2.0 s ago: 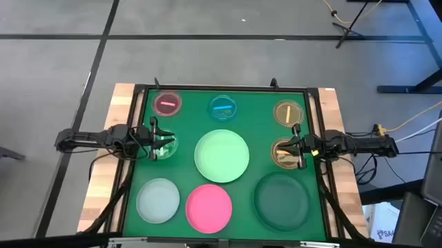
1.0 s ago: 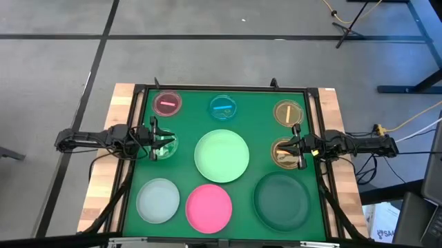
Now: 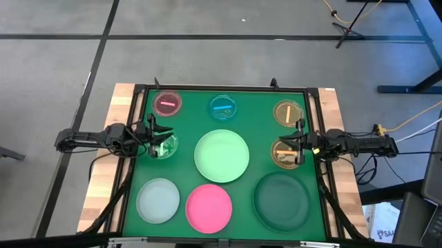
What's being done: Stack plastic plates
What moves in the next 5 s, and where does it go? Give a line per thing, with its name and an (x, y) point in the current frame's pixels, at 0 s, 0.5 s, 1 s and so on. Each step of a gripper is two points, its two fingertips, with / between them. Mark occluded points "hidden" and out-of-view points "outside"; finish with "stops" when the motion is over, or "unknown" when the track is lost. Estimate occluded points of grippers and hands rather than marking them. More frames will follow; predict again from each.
dark green plate: (282, 201) (282, 201) (282, 201) (282, 201) (282, 201) (282, 201) (282, 201) (282, 201) (279, 203) (277, 203) (264, 192)
robot's left gripper: (173, 130)/(173, 133) (175, 129)/(175, 133) (174, 122)/(175, 126) (182, 122)/(183, 126) (186, 129)/(187, 133) (186, 131)/(187, 134) stops
robot's right gripper: (279, 139)/(279, 138) (282, 137)/(281, 136) (281, 135)/(281, 130) (274, 139)/(276, 129) (262, 150)/(261, 139) (264, 169)/(262, 159) (269, 177)/(267, 167) (270, 178)/(268, 170) (269, 175)/(269, 175) (269, 174)/(269, 174) (262, 169)/(262, 169)

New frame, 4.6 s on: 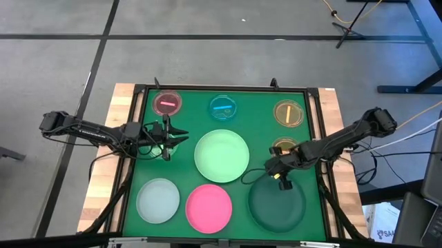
dark green plate: (277, 203) (261, 190) (246, 177) (230, 165) (228, 163) (225, 160) stops
robot's left gripper: (189, 133)/(189, 137) (188, 133)/(189, 137) (188, 132)/(188, 136) (188, 140)/(188, 144) (191, 140)/(190, 144) (191, 140)/(190, 144) (192, 142)/(191, 146) (199, 156)/(198, 160) (193, 181)/(193, 184) (195, 188)/(195, 191) (196, 190)/(197, 193)
robot's right gripper: (268, 173)/(268, 173) (260, 168)/(260, 168) (249, 149)/(249, 149) (238, 137)/(238, 137) (231, 129)/(231, 129) (231, 131)/(232, 129) (232, 137)/(233, 128) (231, 167)/(231, 158) (231, 174)/(230, 165) (228, 177)/(227, 168) (228, 178)/(228, 169)

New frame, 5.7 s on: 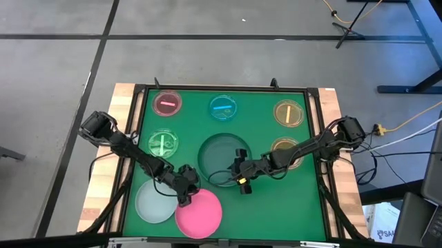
pink plate: (198, 214) (206, 210) (220, 193) (227, 169) (224, 160) stops
robot's left gripper: (198, 191)/(198, 191) (205, 188)/(205, 188) (221, 167)/(221, 167) (221, 145)/(221, 145) (217, 141)/(217, 141) (217, 141)/(218, 144) (217, 143)/(217, 147) (213, 165)/(212, 169) (185, 174)/(185, 179) (168, 170)/(169, 177) (165, 165)/(166, 172)
robot's right gripper: (228, 178)/(228, 169) (237, 177)/(237, 167) (250, 172)/(251, 162) (255, 165)/(256, 156) (254, 164)/(256, 155) (254, 163)/(256, 154) (254, 162)/(256, 153) (253, 163)/(255, 154) (250, 166)/(251, 157) stops

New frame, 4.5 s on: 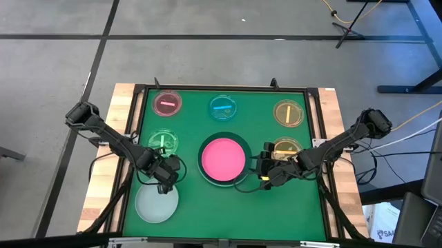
pale blue plate: (156, 200) (156, 200) (156, 200) (156, 200) (156, 200) (156, 200) (160, 202) (180, 192) (206, 169) (218, 159) (220, 160)
robot's left gripper: (168, 170)/(169, 177) (165, 165)/(166, 172) (166, 174)/(167, 181) (166, 175)/(167, 182) (163, 174)/(163, 181) (159, 177)/(159, 183) (158, 180)/(158, 181) (175, 178)/(175, 179) (198, 148)/(199, 148) (209, 138)/(210, 139) (210, 141)/(211, 142)
robot's right gripper: (249, 168)/(250, 159) (249, 168)/(250, 159) (248, 168)/(250, 158) (247, 169)/(248, 159) (246, 169)/(247, 160) (246, 170)/(247, 161) (246, 171)/(246, 162) (254, 177)/(254, 167) (259, 176)/(260, 166) stops

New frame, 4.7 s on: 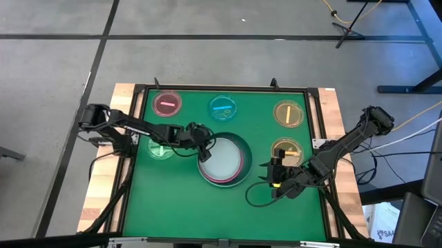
translucent orange plate: (287, 153) (287, 153) (287, 153) (287, 153) (288, 150) (276, 150) (254, 151) (233, 154) (227, 152) (223, 155) (219, 162)
robot's left gripper: (211, 142)/(211, 143) (210, 140)/(212, 144) (210, 153)/(210, 159) (205, 165)/(204, 171) (196, 166)/(194, 173) (196, 165)/(194, 171) (195, 167)/(194, 173) (195, 167)/(194, 173) (196, 166)/(194, 173) (196, 166)/(194, 172) (199, 157)/(198, 164)
robot's right gripper: (259, 176)/(260, 166) (261, 174)/(262, 164) (272, 172)/(275, 163) (277, 167)/(280, 159) (278, 165)/(280, 159) (278, 162)/(279, 162) (260, 165)/(260, 165) (236, 170)/(236, 170) (230, 165)/(230, 165) (231, 167)/(230, 165) (230, 174)/(229, 167)

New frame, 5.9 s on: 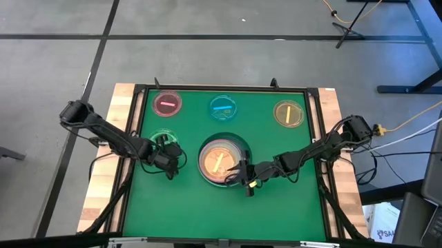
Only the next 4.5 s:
translucent green plate: (162, 144) (162, 144) (166, 139) (173, 137) (183, 138) (206, 156) (218, 157) stops
robot's left gripper: (177, 153)/(178, 158) (174, 149)/(176, 154) (174, 149)/(174, 150) (174, 147)/(174, 147) (186, 151)/(186, 151) (204, 173)/(204, 173) (215, 173)/(215, 173) (216, 170)/(215, 174) (209, 182)/(208, 186) (201, 175)/(200, 180)
robot's right gripper: (228, 178)/(228, 171) (228, 178)/(228, 171) (228, 178)/(228, 171) (226, 178)/(226, 171) (225, 178)/(225, 170) (230, 172)/(230, 165) (240, 169)/(241, 161) (244, 167)/(244, 160) (259, 146)/(261, 140) (275, 129)/(278, 124)

